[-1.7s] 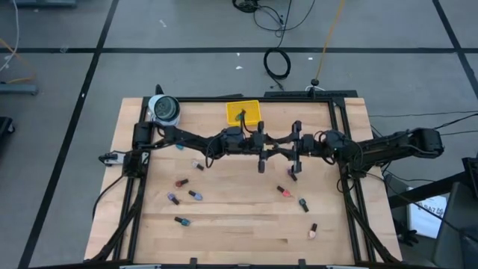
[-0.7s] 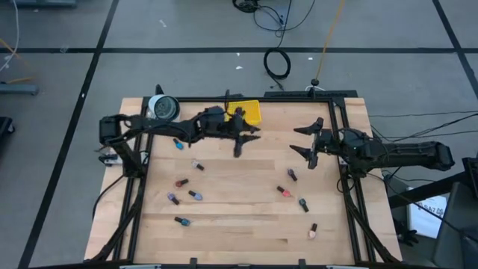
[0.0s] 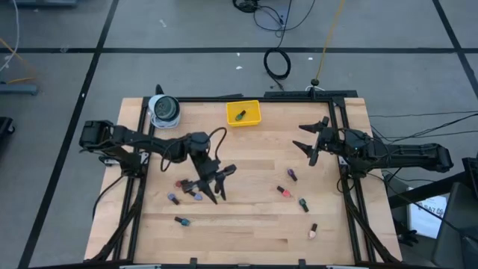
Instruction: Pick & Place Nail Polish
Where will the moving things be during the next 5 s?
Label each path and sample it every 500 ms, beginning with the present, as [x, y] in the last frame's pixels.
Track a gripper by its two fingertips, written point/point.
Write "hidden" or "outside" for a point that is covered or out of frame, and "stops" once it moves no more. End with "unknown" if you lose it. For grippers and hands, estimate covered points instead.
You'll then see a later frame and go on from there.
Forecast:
cream nail polish bottle: [219, 196] hidden hidden hidden [238, 176] [229, 185] hidden hidden hidden hidden hidden
robot's left gripper: [224, 202]/[218, 204] [237, 162]/[236, 166] [223, 128]/[224, 132] [234, 147]/[234, 152] [237, 186]/[232, 190] [253, 158]/[251, 162] [248, 109]/[250, 112] [245, 109]/[247, 112] [243, 108]/[248, 113] [244, 107]/[248, 113] [246, 109]/[251, 115]
robot's right gripper: [294, 140]/[299, 126] [294, 140]/[299, 126] [294, 140]/[299, 126] [294, 140]/[299, 126] [294, 140]/[298, 126] [294, 140]/[298, 126] [294, 139]/[298, 126] [293, 140]/[298, 126] [293, 139]/[298, 126] [291, 143]/[295, 130] [283, 166]/[288, 155]

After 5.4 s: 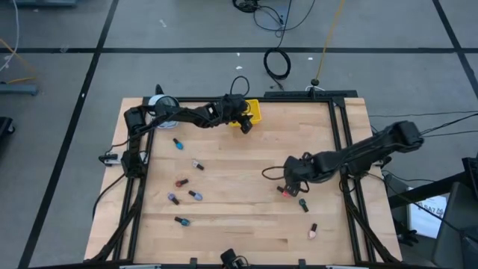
dark purple nail polish bottle: hidden hidden hidden hidden hidden [289, 166] [291, 147] [294, 135] [293, 135] [284, 139] [264, 146]
robot's left gripper: [248, 109]/[253, 115] [247, 109]/[252, 115] [247, 109]/[252, 115] [247, 109]/[252, 115] [247, 109]/[252, 115] [247, 109]/[252, 115] [247, 109]/[252, 115] [248, 109]/[253, 115] [253, 122]/[256, 129] [248, 135]/[248, 143] [254, 140]/[258, 147]
robot's right gripper: [288, 180]/[294, 171] [290, 181]/[296, 172] [292, 178]/[298, 170] [289, 177]/[293, 172] [295, 176]/[296, 174] [287, 169]/[288, 167] [290, 148]/[291, 146] [294, 134]/[295, 132] [293, 136]/[293, 134] [283, 140]/[284, 137] [265, 146]/[266, 144]

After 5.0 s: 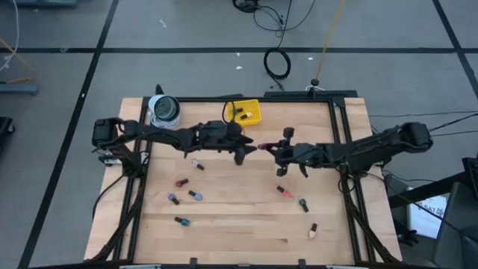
dark purple nail polish bottle: [264, 146] [264, 146] [264, 146] [265, 146] [265, 146] [265, 143] [263, 145] [253, 158] [223, 203] [221, 214] [235, 194]
robot's left gripper: [254, 140]/[258, 147] [258, 142]/[262, 148] [262, 141]/[266, 148] [269, 143]/[272, 150] [269, 142]/[271, 146] [269, 142]/[270, 144] [262, 136]/[263, 139] [259, 147]/[259, 150] [223, 205]/[220, 206] [223, 213]/[219, 214] [210, 182]/[207, 184]
robot's right gripper: [265, 146]/[266, 144] [265, 146]/[266, 143] [265, 145]/[266, 143] [266, 146]/[266, 143] [266, 145]/[267, 143] [265, 147]/[267, 141] [275, 145]/[281, 132] [286, 141]/[292, 130] stops

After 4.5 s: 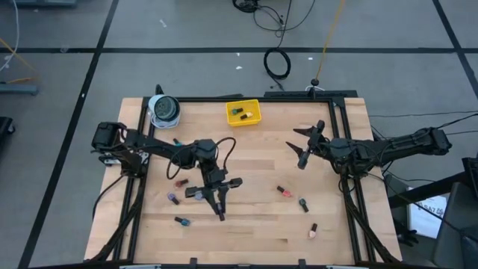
dark purple nail polish bottle: [221, 214] [235, 194] [249, 174] [250, 135] hidden hidden hidden [247, 120] stops
robot's left gripper: [223, 213]/[219, 214] [210, 182]/[207, 184] [255, 170]/[253, 173] [254, 131]/[255, 134] [234, 98]/[236, 99] [243, 106]/[244, 107] [242, 105]/[246, 109] [246, 105]/[250, 110] [256, 130]/[257, 137] [250, 135]/[252, 142] [250, 136]/[253, 143]
robot's right gripper: [287, 141]/[293, 129] [287, 141]/[293, 129] [287, 141]/[293, 129] [287, 141]/[293, 129] [287, 138]/[294, 127] [287, 137]/[294, 126] [287, 137]/[294, 126] [287, 137]/[294, 127] [283, 158]/[286, 146] [299, 223]/[295, 211] [320, 251]/[320, 243]

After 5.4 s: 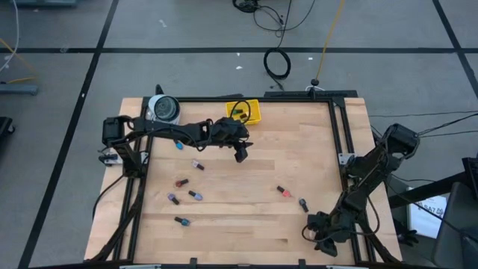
pale pink nail polish bottle: [313, 231] hidden [311, 224] [311, 224] hidden hidden hidden hidden [299, 227] [297, 223] hidden
robot's right gripper: [315, 251]/[314, 245] [308, 245]/[307, 238] [316, 242]/[316, 239] [308, 237]/[308, 234] [298, 229]/[298, 225] [276, 228]/[271, 214] [308, 223]/[310, 211] [309, 242]/[313, 232] [305, 239]/[307, 228] [304, 227]/[305, 215] [295, 225]/[296, 214]

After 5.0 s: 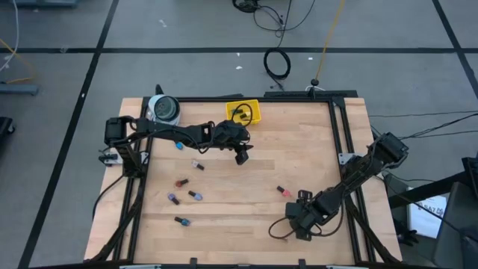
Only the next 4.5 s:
pale pink nail polish bottle: hidden hidden hidden hidden hidden hidden hidden [300, 196] [285, 165] [278, 155]
robot's left gripper: [250, 139]/[253, 146] [250, 139]/[253, 146] [250, 139]/[253, 146] [250, 139]/[253, 146] [249, 140]/[252, 147] [250, 139]/[252, 146] [250, 139]/[252, 146] [250, 139]/[253, 146] [253, 139]/[256, 145] [261, 145]/[264, 151]
robot's right gripper: [295, 225]/[296, 214] [303, 222]/[304, 213] [308, 221]/[308, 213] [317, 216]/[319, 208] [315, 220]/[317, 212] [316, 218]/[318, 212] [317, 219]/[318, 214] [295, 196]/[296, 190] [283, 164]/[285, 159] [277, 154]/[279, 150]

